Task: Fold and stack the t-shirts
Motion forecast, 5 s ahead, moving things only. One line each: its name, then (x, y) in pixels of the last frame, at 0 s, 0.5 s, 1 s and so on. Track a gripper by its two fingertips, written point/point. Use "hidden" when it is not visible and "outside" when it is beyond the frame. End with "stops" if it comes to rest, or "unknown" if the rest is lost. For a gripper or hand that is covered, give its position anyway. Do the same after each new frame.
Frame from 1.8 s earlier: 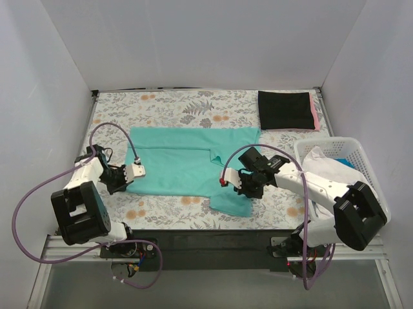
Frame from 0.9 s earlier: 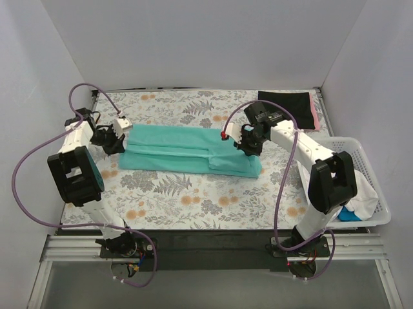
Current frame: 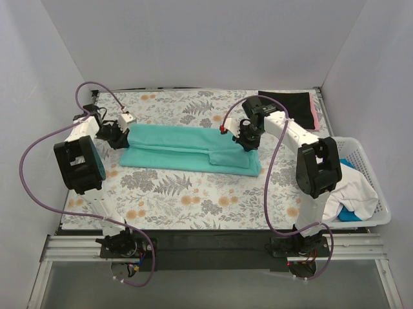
robot's left gripper: (132, 149)/(132, 149) (135, 148)/(135, 148) (131, 140)/(137, 138) (200, 159)/(208, 158) (208, 163)/(216, 158) (213, 165)/(219, 159) (219, 156)/(220, 155) (218, 149)/(219, 148) (211, 152)/(214, 149) (219, 154)/(221, 153) (223, 143)/(224, 141)
robot's right gripper: (246, 150)/(246, 150) (245, 151)/(245, 151) (251, 150)/(254, 146) (245, 167)/(250, 164) (243, 170)/(248, 169) (242, 169)/(245, 168) (242, 162)/(242, 162) (240, 145)/(240, 145) (239, 142)/(239, 142) (238, 138)/(238, 138) (235, 136)/(243, 137)

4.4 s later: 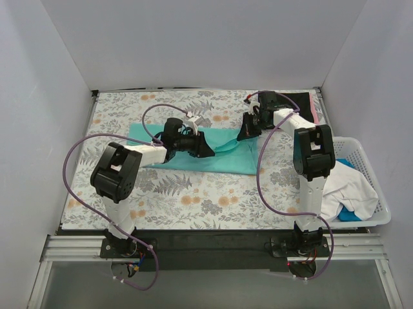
teal t-shirt: (190, 149) (191, 149) (192, 149) (192, 148) (188, 143) (184, 139) (188, 149) (192, 160) (198, 161) (209, 146) (211, 144)
robot's left gripper: (216, 154)/(218, 152) (224, 146)/(225, 145) (207, 120)/(210, 117) (160, 129)/(163, 127) (149, 137)/(149, 137) (148, 137)/(148, 137) (168, 189)/(168, 189) (180, 165)/(182, 165) (173, 147)/(187, 142) (172, 151)/(183, 141) (170, 165)/(180, 167)
robot's right gripper: (238, 139)/(238, 139) (237, 137)/(240, 137) (240, 131)/(247, 130) (230, 153)/(234, 150) (226, 136)/(230, 133) (227, 125)/(236, 116) (232, 133)/(240, 125) (225, 151)/(229, 147) (225, 139)/(228, 135) (230, 122)/(235, 115) (227, 119)/(238, 101)

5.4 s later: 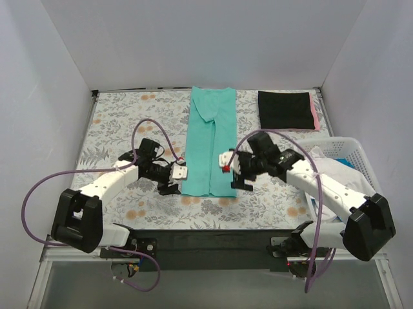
teal t-shirt: (211, 144) (211, 144) (211, 144) (211, 144) (210, 150) (209, 146) (208, 138) (208, 134) (208, 132) stops
robot's left gripper: (180, 189)/(183, 197) (183, 202)/(184, 208) (184, 200)/(186, 205) (188, 198)/(188, 198) (187, 214)/(187, 214) (189, 185)/(189, 185) (191, 153)/(191, 153) (192, 137)/(192, 137) (191, 135)/(192, 135) (179, 119)/(189, 114) (201, 162)/(207, 144)
robot's right gripper: (234, 186)/(233, 164) (236, 204)/(233, 190) (231, 200)/(230, 191) (230, 193)/(230, 193) (228, 205)/(228, 205) (229, 181)/(229, 181) (227, 149)/(227, 149) (226, 133)/(226, 133) (225, 133)/(225, 129) (225, 122)/(233, 104) (209, 160)/(219, 158)

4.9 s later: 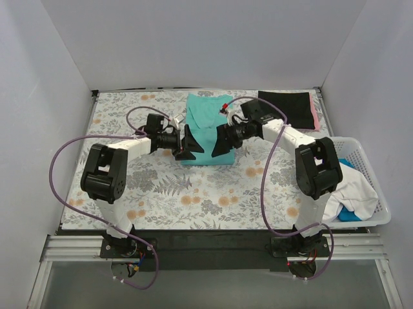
teal t-shirt: (208, 131) (208, 131) (202, 136) (201, 137) (201, 137) (201, 137) (201, 136) (203, 138) (204, 141) (205, 157) (204, 170)
robot's left gripper: (199, 158)/(204, 142) (203, 161)/(207, 144) (196, 172)/(198, 152) (186, 152)/(191, 146) (186, 180)/(189, 181) (185, 178)/(188, 181) (187, 176)/(187, 176) (188, 167)/(188, 167) (187, 162)/(187, 162) (189, 180)/(189, 180) (183, 154)/(183, 154)
robot's right gripper: (211, 155)/(221, 150) (212, 165)/(221, 167) (222, 168)/(229, 174) (229, 157)/(236, 148) (225, 172)/(225, 163) (226, 173)/(226, 164) (226, 167)/(226, 167) (228, 158)/(228, 158) (231, 153)/(231, 153) (233, 178)/(233, 178) (223, 148)/(223, 148)

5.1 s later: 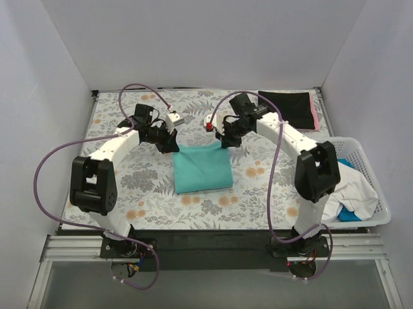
teal t-shirt: (203, 168) (204, 174) (200, 198) (199, 200) (199, 200) (199, 200) (200, 197) (201, 194) (200, 193) (201, 185) (201, 185)
robot's left gripper: (183, 153)/(183, 153) (185, 160)/(185, 160) (182, 177)/(185, 177) (197, 181)/(199, 185) (197, 188)/(200, 193) (199, 193)/(200, 193) (203, 182)/(203, 182) (204, 175)/(204, 175) (203, 172)/(204, 174) (188, 158)/(194, 161) (191, 181)/(198, 170)
robot's right gripper: (222, 147)/(222, 147) (223, 158)/(223, 158) (225, 186)/(226, 177) (210, 168)/(212, 167) (206, 175)/(207, 175) (206, 180)/(207, 180) (205, 181)/(206, 181) (205, 182)/(206, 182) (205, 182)/(206, 181) (206, 155)/(211, 148) (212, 178)/(219, 170)

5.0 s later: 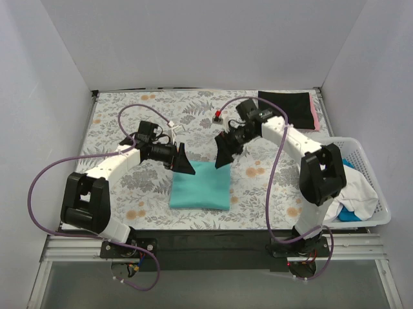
teal t-shirt: (201, 185) (201, 185) (203, 171) (203, 167) (204, 166) stops
robot's left gripper: (191, 174)/(198, 166) (191, 200)/(198, 182) (192, 187)/(198, 170) (202, 181)/(208, 164) (205, 188)/(211, 170) (202, 165)/(209, 150) (192, 151)/(195, 135) (177, 139)/(181, 124) (183, 133)/(195, 137) (216, 188)/(222, 201) (227, 188)/(229, 193)
robot's right gripper: (215, 167)/(222, 159) (202, 204)/(209, 202) (208, 182)/(217, 183) (208, 177)/(214, 174) (215, 181)/(222, 186) (212, 155)/(218, 156) (212, 151)/(219, 153) (222, 141)/(231, 141) (239, 133)/(255, 122) (237, 170)/(251, 167) (234, 172)/(247, 174)

